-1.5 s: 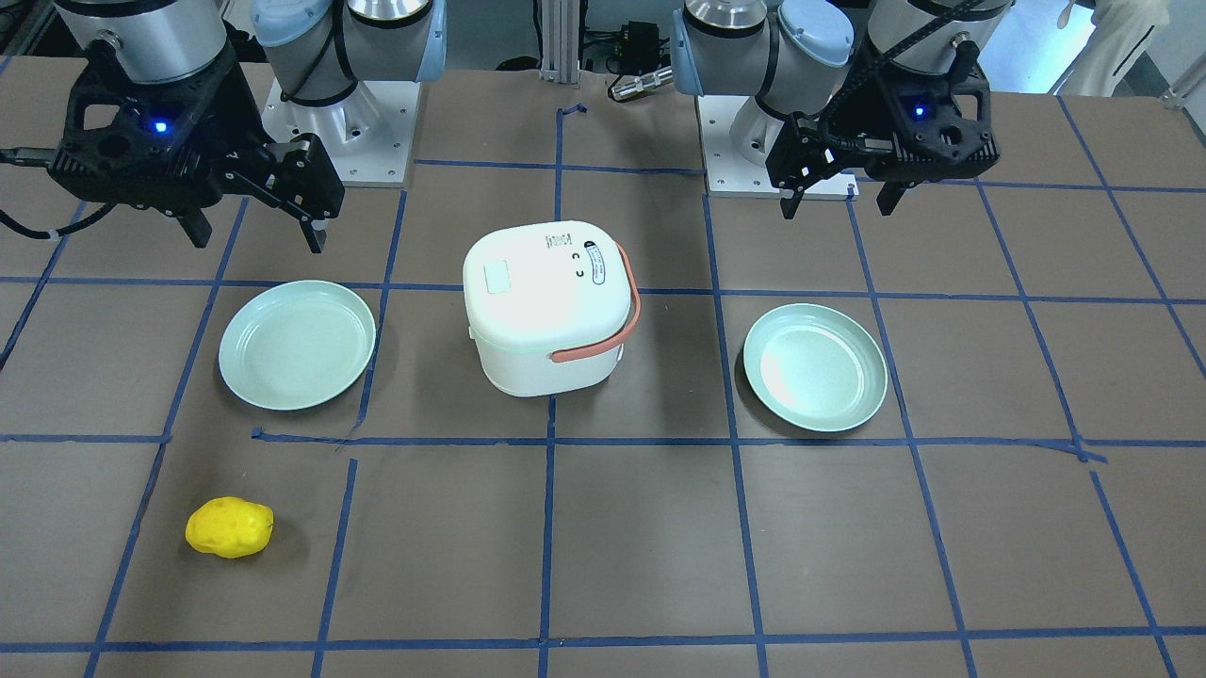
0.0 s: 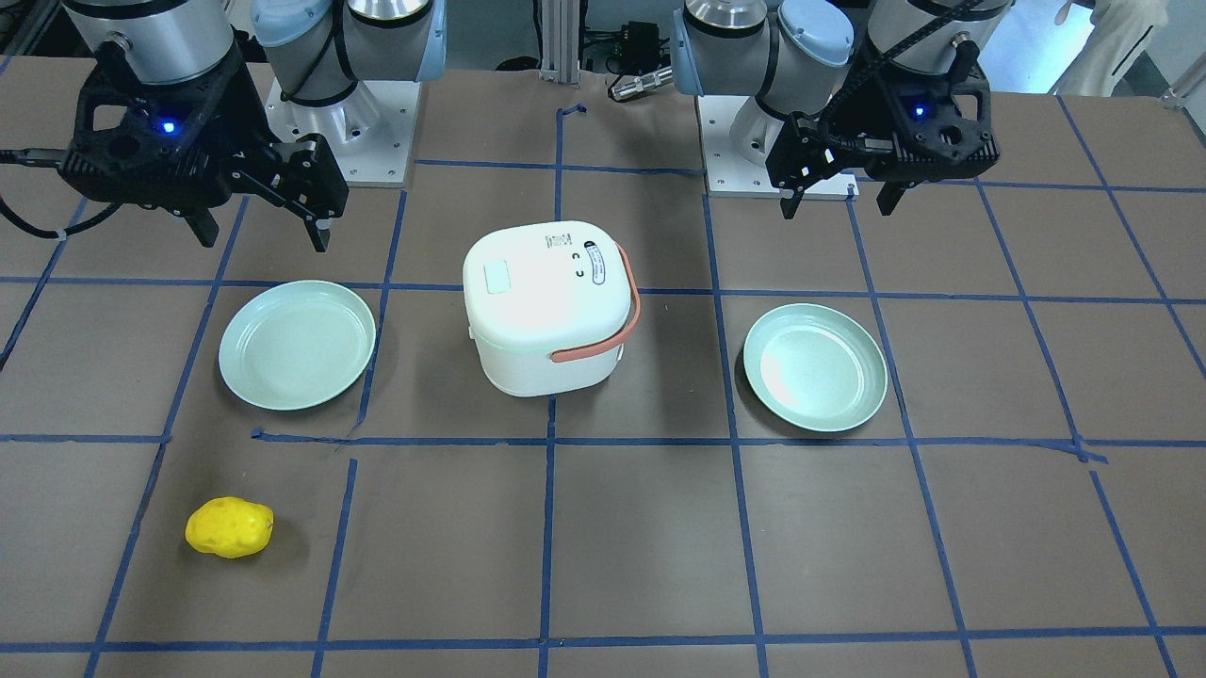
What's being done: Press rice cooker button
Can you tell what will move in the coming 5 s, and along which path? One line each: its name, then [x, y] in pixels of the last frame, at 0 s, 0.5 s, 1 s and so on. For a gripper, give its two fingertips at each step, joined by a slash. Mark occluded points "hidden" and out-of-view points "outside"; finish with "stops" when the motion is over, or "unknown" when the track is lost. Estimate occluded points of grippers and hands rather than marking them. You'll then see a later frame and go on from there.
left gripper: [209, 245]/[322, 250] [327, 240]/[375, 242] [414, 244]/[422, 244] [452, 262]/[459, 262] [483, 275]/[491, 275] [492, 277]/[499, 277] [492, 280]/[499, 280] [460, 281]/[479, 281] [344, 274]/[404, 274] [228, 267]/[329, 267] [176, 263]/[296, 262]

